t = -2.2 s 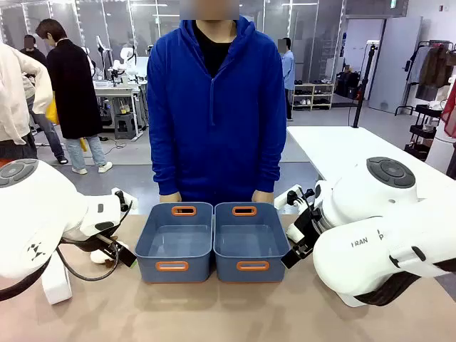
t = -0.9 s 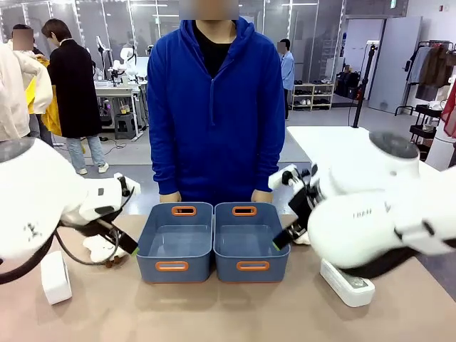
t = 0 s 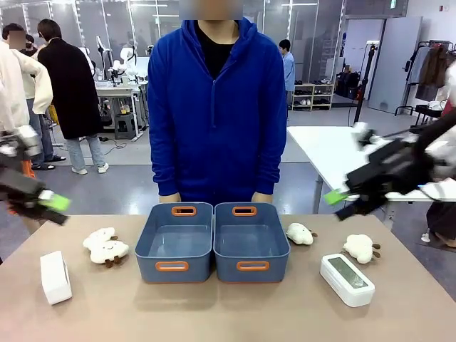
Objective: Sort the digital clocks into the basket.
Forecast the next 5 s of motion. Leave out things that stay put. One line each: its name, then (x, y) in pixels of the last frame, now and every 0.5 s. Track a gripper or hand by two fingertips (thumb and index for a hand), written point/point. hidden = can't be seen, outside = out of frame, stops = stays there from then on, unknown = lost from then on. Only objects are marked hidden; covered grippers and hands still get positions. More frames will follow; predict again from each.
white cloud plush toy: (110, 253) (110, 253) (110, 253) (110, 253) (121, 230) (140, 191) (181, 238) (182, 243) stops
hand on the left: (178, 209)/(172, 215) (179, 209)/(173, 215) (158, 202)/(155, 210) (138, 222)/(127, 232) (140, 218)/(122, 230) (150, 182)/(133, 198) (198, 222)/(193, 236) (197, 218)/(192, 229) (192, 212)/(187, 217) (192, 211)/(187, 217) (211, 206)/(206, 213)
hand on the right: (252, 208)/(259, 214) (254, 209)/(260, 215) (256, 208)/(262, 214) (256, 204)/(262, 211) (258, 203)/(264, 210) (261, 205)/(267, 212) (273, 203)/(276, 208) (275, 201)/(279, 205) (276, 202)/(281, 206) (280, 210)/(283, 214) (284, 211)/(289, 215)
robot's left gripper: (69, 210)/(70, 221) outside outside outside stops
robot's right gripper: (333, 219)/(323, 203) (424, 232)/(421, 203) (452, 231)/(451, 199) (452, 231)/(451, 199) (452, 231)/(451, 199) (452, 232)/(450, 200) outside/(452, 203) (424, 226)/(395, 214) (385, 251)/(352, 251) (372, 270)/(340, 272) (365, 278)/(334, 280)

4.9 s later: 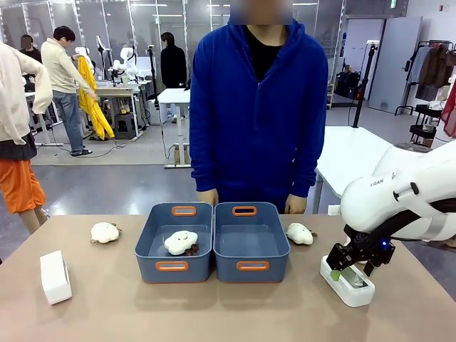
white digital clock: (347, 280) (347, 280) (346, 280) (348, 270) (413, 249) (440, 240) (441, 240) (437, 237) (357, 207) (277, 210) (261, 223)
white cloud plush toy: (301, 234) (301, 234) (301, 234) (299, 232) (260, 209) (216, 215) (179, 236) (180, 232) stops
hand on the left: (215, 206)/(210, 213) (193, 207)/(187, 214) (171, 209)/(165, 215) (172, 206)/(167, 213) (176, 207)/(171, 214) (175, 204)/(169, 209) (174, 202)/(168, 206) (191, 212)/(185, 217) outside outside outside
hand on the right: (286, 212)/(291, 215) (275, 209)/(280, 214) (284, 209)/(297, 212) (287, 224)/(297, 239) (250, 198)/(258, 213) (206, 202)/(208, 218) (183, 217)/(179, 233) (268, 193)/(264, 199) (277, 189)/(277, 194) outside outside
robot's right gripper: (365, 276)/(334, 278) (364, 286)/(333, 288) (351, 291)/(344, 291) (362, 278)/(336, 279) (421, 261)/(398, 255) outside/(450, 249) outside/(441, 248) outside/(436, 245) (357, 212)/(335, 211) (286, 218)/(262, 220) (273, 232)/(249, 233)

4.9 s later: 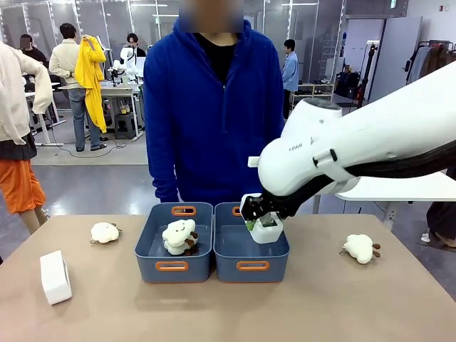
white digital clock: (261, 218) (259, 240) (257, 252) stops
white cloud plush toy: (105, 233) (105, 233) (105, 233) (105, 233) (105, 233) (105, 233) (108, 233) (118, 227) (115, 220) (142, 219) (178, 219)
hand on the left: outside (194, 208)/(189, 215) (201, 205)/(196, 212) (196, 204)/(191, 211) (172, 204)/(167, 212) (135, 206)/(130, 215) (127, 228)/(112, 241) (126, 220)/(113, 232) (127, 217)/(105, 222) (156, 216)/(135, 221) (192, 214)/(175, 220)
hand on the right: outside outside outside outside outside outside (247, 204)/(252, 212) (248, 206)/(253, 213) (253, 206)/(258, 212) (260, 205)/(265, 211) (268, 203)/(272, 210)
robot's left gripper: outside outside outside outside outside outside outside outside outside outside (38, 242)/outside
robot's right gripper: (273, 227)/(249, 229) (273, 243)/(245, 246) (271, 242)/(242, 244) (272, 242)/(243, 244) (272, 242)/(243, 244) (281, 230)/(250, 228) (344, 228)/(323, 203) (399, 223)/(402, 189) (393, 224)/(395, 190) stops

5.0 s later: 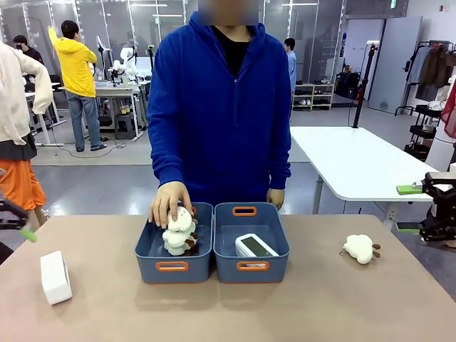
white digital clock: (56, 278) (56, 278) (56, 278) (55, 278) (53, 279) (35, 256) (28, 224) (122, 215) (210, 212) (231, 214) (236, 225)
white cloud plush toy: (180, 234) (173, 231) (166, 229) stops
white cloud plush toy: (178, 219) (171, 222) (164, 224) stops
white cloud plush toy: (361, 249) (361, 249) (361, 249) (361, 249) (361, 249) (361, 249) (361, 249) (361, 249) (361, 249) (357, 246) (341, 229)
hand on the left: (192, 214)/(175, 220) (188, 207)/(177, 212) (185, 199)/(180, 204) outside outside outside (209, 207)/(204, 213) (204, 208)/(198, 214) outside (192, 199)/(187, 204) outside
hand on the right: (268, 203)/(272, 210) (273, 207)/(276, 212) (277, 211)/(281, 214) (275, 206)/(279, 210) (272, 201)/(278, 206) (276, 204)/(279, 210) (284, 212)/(289, 215) (290, 212)/(295, 215) (336, 210)/(347, 215) (342, 239)/(367, 245) (334, 229)/(350, 237)
robot's left gripper: (38, 242)/outside (68, 259)/(27, 283) (73, 266)/(33, 283) (58, 283)/(53, 285) (62, 284)/(49, 289) (52, 263)/(29, 269) (44, 231)/(23, 234) (125, 221)/(109, 224) (222, 216)/(205, 220) (245, 213)/(230, 218) (251, 220)/(227, 228)

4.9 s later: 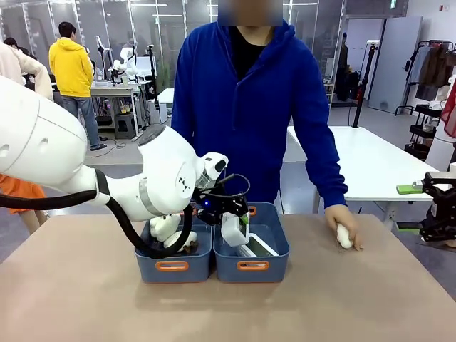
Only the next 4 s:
white digital clock: (235, 222) (237, 236) (235, 241) (233, 245) (232, 250) stops
white cloud plush toy: (345, 235) (326, 206) (280, 221) (235, 235) (190, 250) stops
hand on the left: outside outside outside outside (172, 202)/(167, 208) outside outside outside (183, 213)/(177, 219)
hand on the right: (336, 234)/(353, 243) (324, 209)/(334, 214) (275, 214)/(280, 225) (226, 220)/(227, 235) (177, 225)/(173, 245) outside outside outside (274, 210)/(279, 213)
robot's left gripper: (250, 219)/(229, 226) (257, 212)/(230, 221) (202, 170)/(179, 193) (28, 158)/(25, 192) outside outside stops

